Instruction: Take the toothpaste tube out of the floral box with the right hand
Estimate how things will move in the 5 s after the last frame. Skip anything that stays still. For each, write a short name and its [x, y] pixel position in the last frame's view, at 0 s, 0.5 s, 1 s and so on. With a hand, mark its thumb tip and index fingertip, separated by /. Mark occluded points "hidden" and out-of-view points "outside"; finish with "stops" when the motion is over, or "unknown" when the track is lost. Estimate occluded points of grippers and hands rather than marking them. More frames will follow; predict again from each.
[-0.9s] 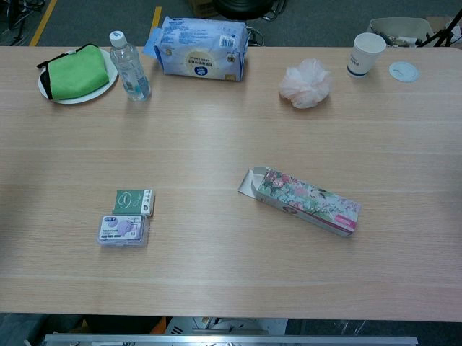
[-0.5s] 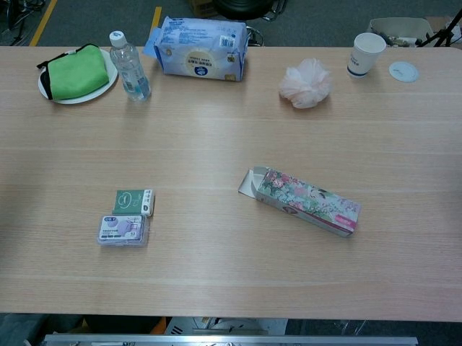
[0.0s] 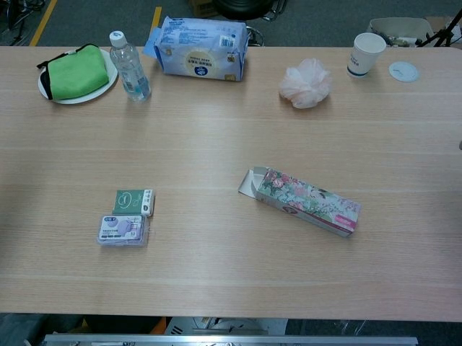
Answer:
floral toothpaste box: [305, 202] [305, 202] [305, 202] [305, 202] [306, 201] [308, 198] [308, 198] [308, 198] [307, 200] [307, 202] [315, 193]
right robot hand: outside [406, 216]/[396, 171] [359, 228]/[349, 183] [340, 234]/[329, 177] [338, 229]/[331, 176] [347, 220]/[343, 168] [330, 223]/[323, 171] [311, 221]/[299, 171] [307, 221]/[298, 178] [307, 221]/[301, 184] [313, 212]/[310, 175]

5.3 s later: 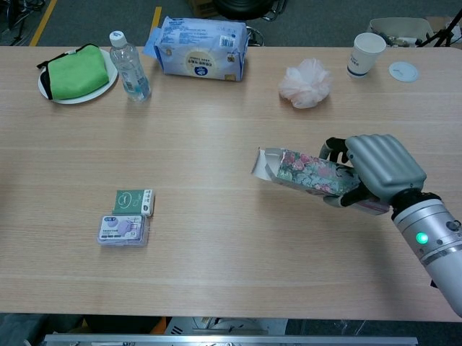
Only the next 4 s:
floral toothpaste box: [328, 180] [390, 143] [430, 128] [444, 143] [458, 159] [413, 139] [362, 118] stops
right robot hand: [325, 199]/[321, 159] [382, 164]/[380, 120] [432, 151]/[425, 103] [448, 166]/[441, 122] [461, 180]/[458, 138] [439, 167]/[425, 99] [411, 154]/[388, 55] outside outside

